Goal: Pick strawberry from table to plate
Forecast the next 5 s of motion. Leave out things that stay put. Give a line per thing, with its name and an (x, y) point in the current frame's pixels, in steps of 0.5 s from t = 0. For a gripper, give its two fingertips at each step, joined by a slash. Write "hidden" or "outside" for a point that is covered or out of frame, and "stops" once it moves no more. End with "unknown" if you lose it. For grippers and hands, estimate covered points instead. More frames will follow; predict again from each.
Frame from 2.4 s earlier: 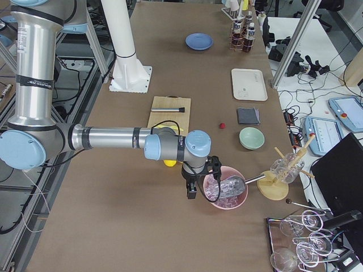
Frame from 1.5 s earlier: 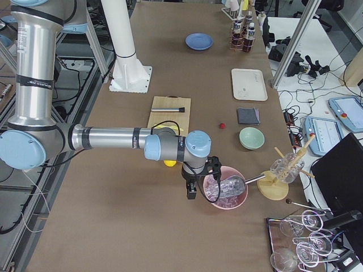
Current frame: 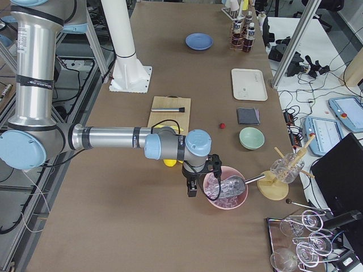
blue plate: (199, 41) (199, 41) (199, 41) (199, 41) (199, 41) (199, 41) (199, 41) (201, 42) (202, 43) (204, 44) (204, 57)
robot's left gripper: outside outside outside/(212, 0) (211, 12)/(210, 15) (207, 29)/(205, 32) (204, 33)/(203, 36) (203, 34)/(202, 36) (202, 35)/(201, 35) (202, 35)/(202, 35) (204, 37)/(204, 37) (208, 46)/(208, 46)
robot's right gripper: (188, 174)/(190, 193) (193, 167)/(196, 186) (209, 145)/(214, 163) (214, 127)/(218, 142) (215, 115)/(220, 129) (215, 110)/(219, 124) stops

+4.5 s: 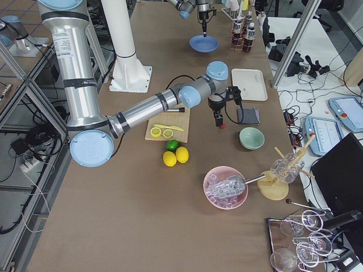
blue plate: (204, 44) (204, 56) (204, 68) (204, 75) (204, 77) stops
robot's left gripper: (204, 36)/(204, 36) (208, 45)/(208, 45) (206, 61)/(206, 61) (203, 67)/(203, 67) (206, 65)/(206, 67) (211, 41)/(210, 47) (216, 7)/(214, 12) outside outside stops
robot's right gripper: (214, 111)/(218, 125) (215, 112)/(218, 127) (215, 113)/(219, 127) (215, 113)/(219, 128) (214, 114)/(218, 128) (213, 115)/(216, 129) (214, 115)/(216, 128) (219, 115)/(220, 127) (222, 116)/(224, 128) (220, 119)/(222, 130) (220, 121)/(221, 129)

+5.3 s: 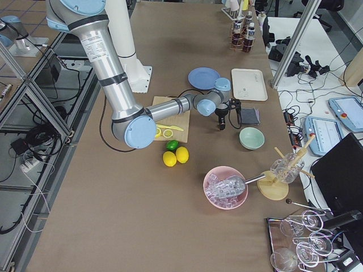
small red strawberry: hidden hidden hidden hidden (220, 84) (215, 82) (208, 80) (205, 79) stops
robot's right gripper: (220, 121)/(222, 129) (221, 122)/(222, 129) (222, 123)/(223, 128) (226, 112)/(226, 117) (223, 91)/(223, 95) (216, 75)/(214, 78) (207, 76)/(206, 79) (205, 78)/(204, 81) (206, 78)/(204, 83) (217, 73)/(214, 82) (227, 84)/(226, 95)

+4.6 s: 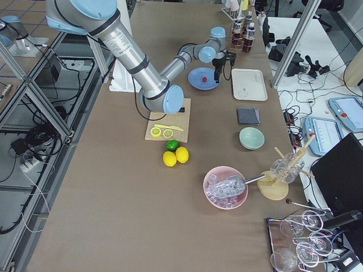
robot's right gripper: (220, 73)/(217, 83) (227, 88)/(227, 99) (223, 120)/(227, 133) (214, 153)/(219, 170) (207, 169)/(209, 189) (204, 173)/(205, 193) (202, 175)/(204, 194) stops

